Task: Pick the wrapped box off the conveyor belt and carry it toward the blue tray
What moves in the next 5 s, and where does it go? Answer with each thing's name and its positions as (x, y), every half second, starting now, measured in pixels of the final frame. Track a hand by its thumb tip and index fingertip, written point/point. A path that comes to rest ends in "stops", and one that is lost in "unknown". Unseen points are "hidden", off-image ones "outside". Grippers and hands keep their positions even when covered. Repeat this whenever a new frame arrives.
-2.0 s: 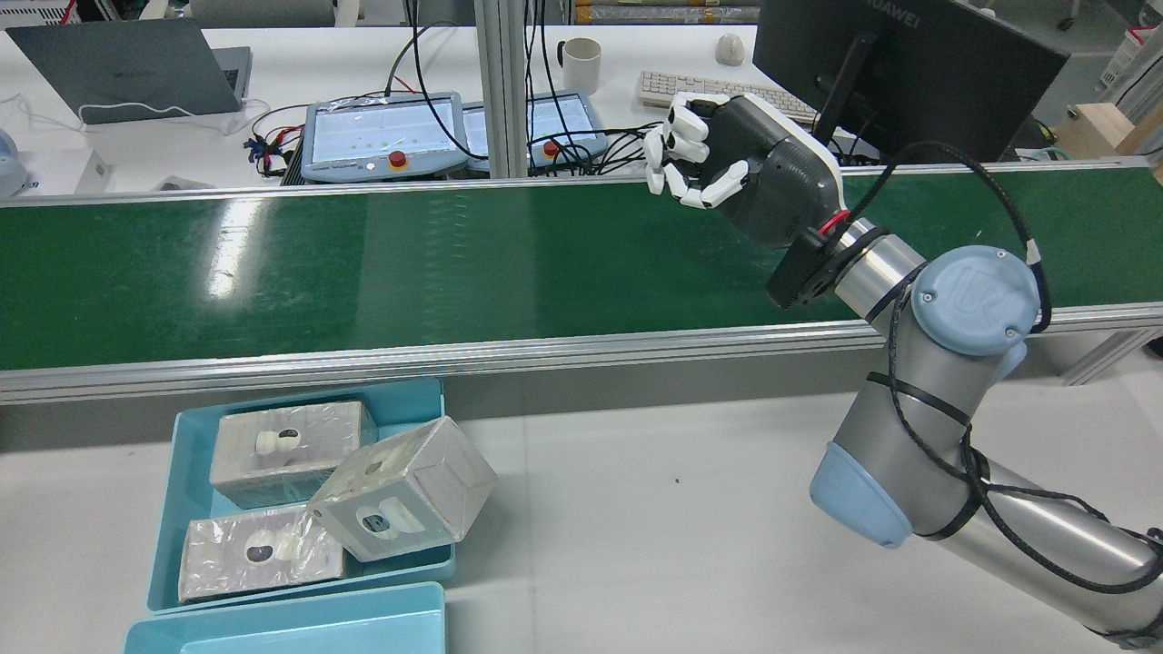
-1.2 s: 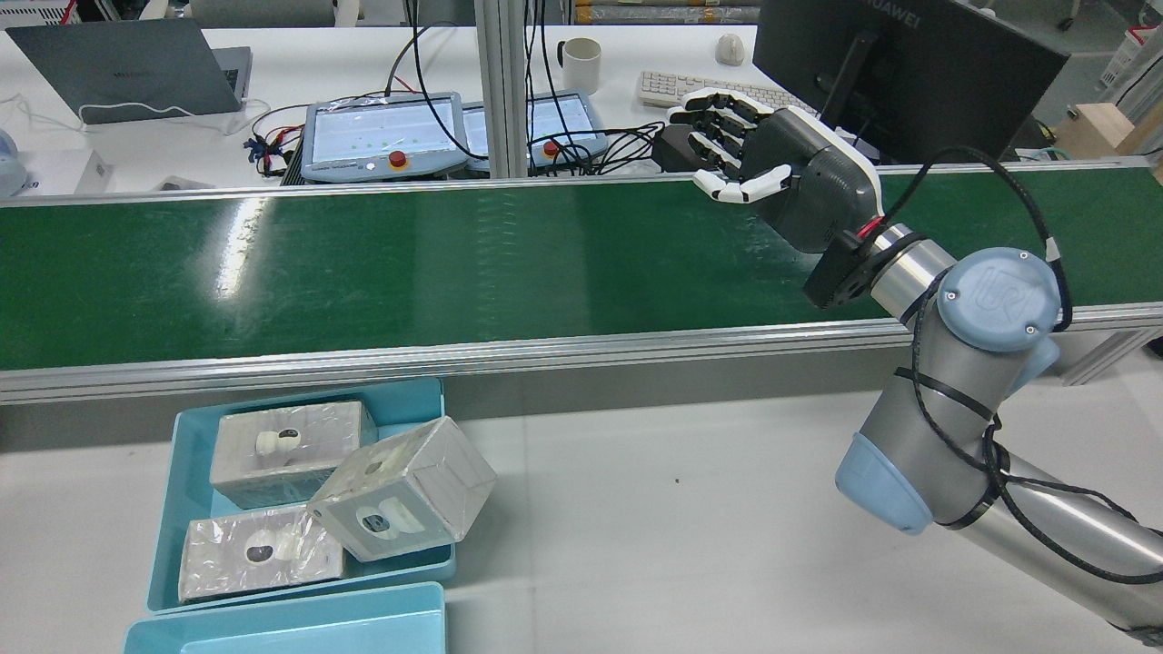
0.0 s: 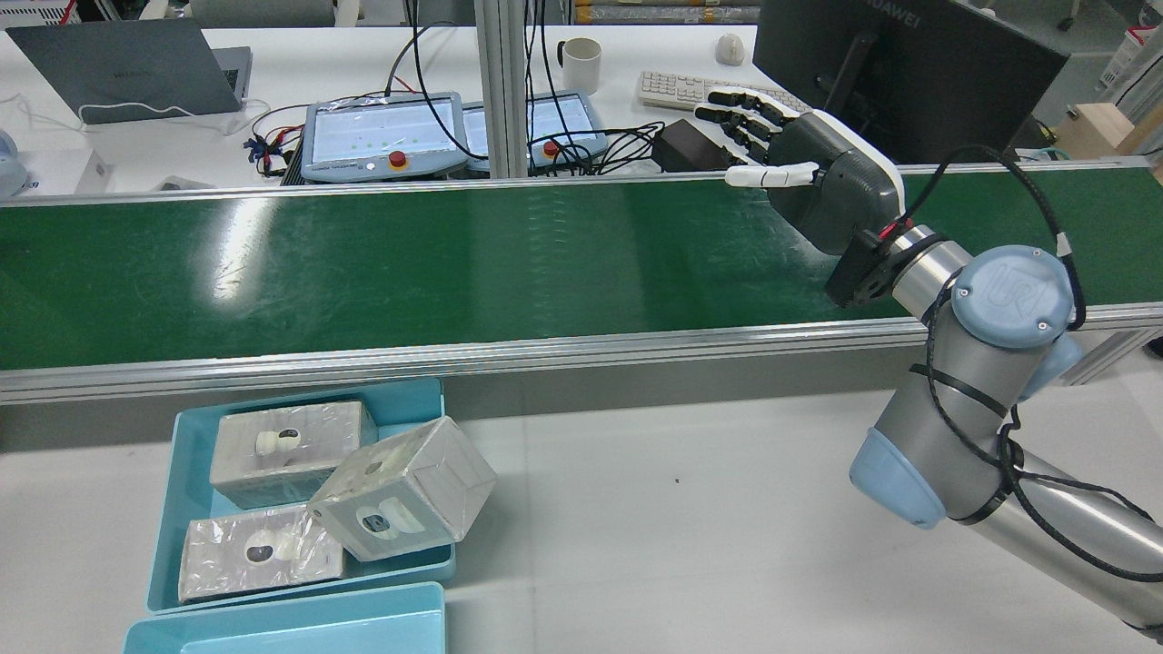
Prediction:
plastic-wrapped white box: hidden (2, 265) (9, 254) (16, 246) (26, 242) (59, 234) (77, 232) (102, 231) (130, 229) (166, 226) (196, 225)
five-fingered robot hand: (727, 176)/(707, 96) (721, 187)/(712, 94) (720, 182)/(712, 96) (718, 184)/(712, 96) (714, 182)/(708, 97) (692, 174)/(684, 102) (679, 181)/(670, 104) (674, 195)/(665, 107) (671, 200)/(661, 117) stops

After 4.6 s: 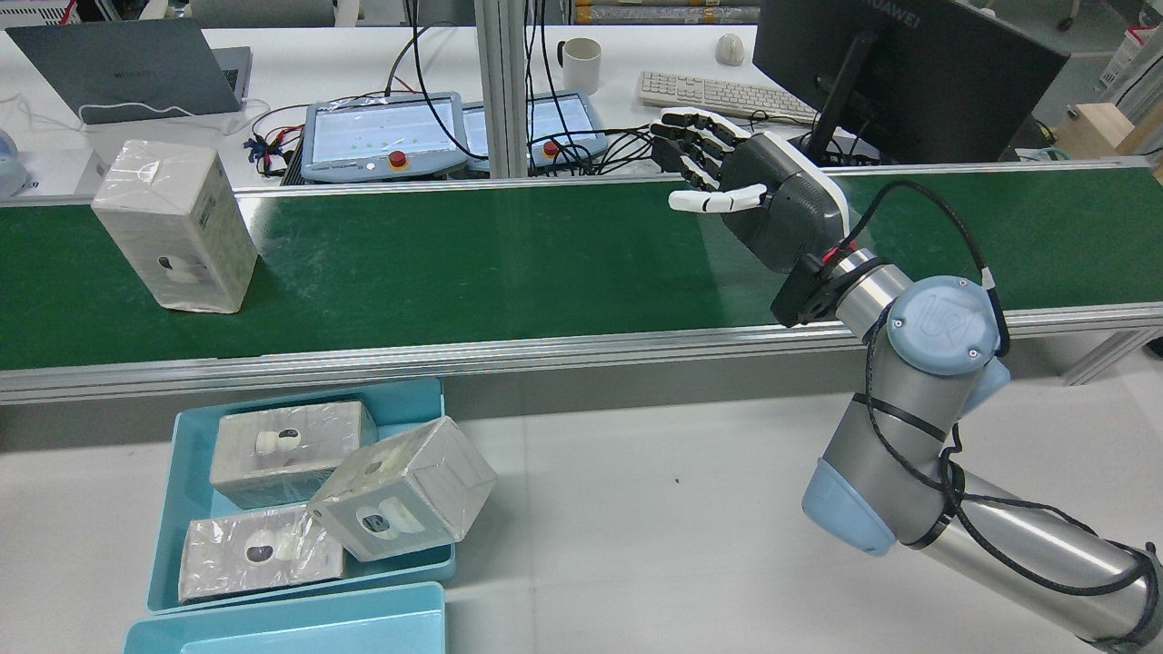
plastic-wrapped white box: (176, 225) (203, 224) (230, 223) (260, 222) (289, 221) (319, 220) (350, 219) (376, 217) (405, 216) (440, 215) (475, 214)
five-fingered robot hand: (671, 200)/(661, 118) (666, 203)/(659, 122) (661, 207)/(656, 125) (661, 208)/(656, 125) (661, 208)/(656, 124) (661, 209)/(656, 124) (656, 213)/(649, 126) (648, 217)/(641, 129) (640, 222)/(631, 133) (635, 212)/(626, 130) (630, 204)/(620, 128)

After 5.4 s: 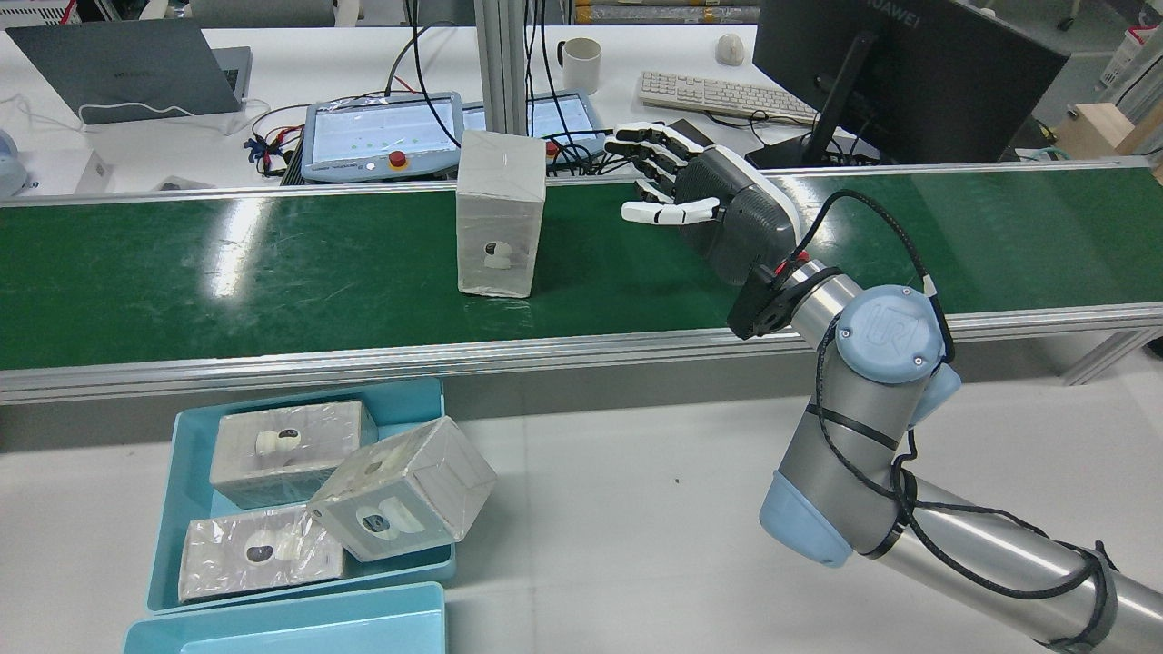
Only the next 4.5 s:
plastic-wrapped white box: (500, 213) (511, 213) (544, 211) (548, 213) (539, 219) (492, 242) (446, 266) (399, 295) (350, 333) (301, 372)
five-fingered robot hand: (623, 211)/(614, 134) (618, 216)/(611, 142) (590, 224)/(585, 147) (563, 240)/(569, 152) (545, 247)/(555, 153) (494, 288)/(507, 164) (443, 328)/(460, 176) (397, 366)/(407, 200) (358, 400)/(347, 248) (319, 435)/(286, 295)

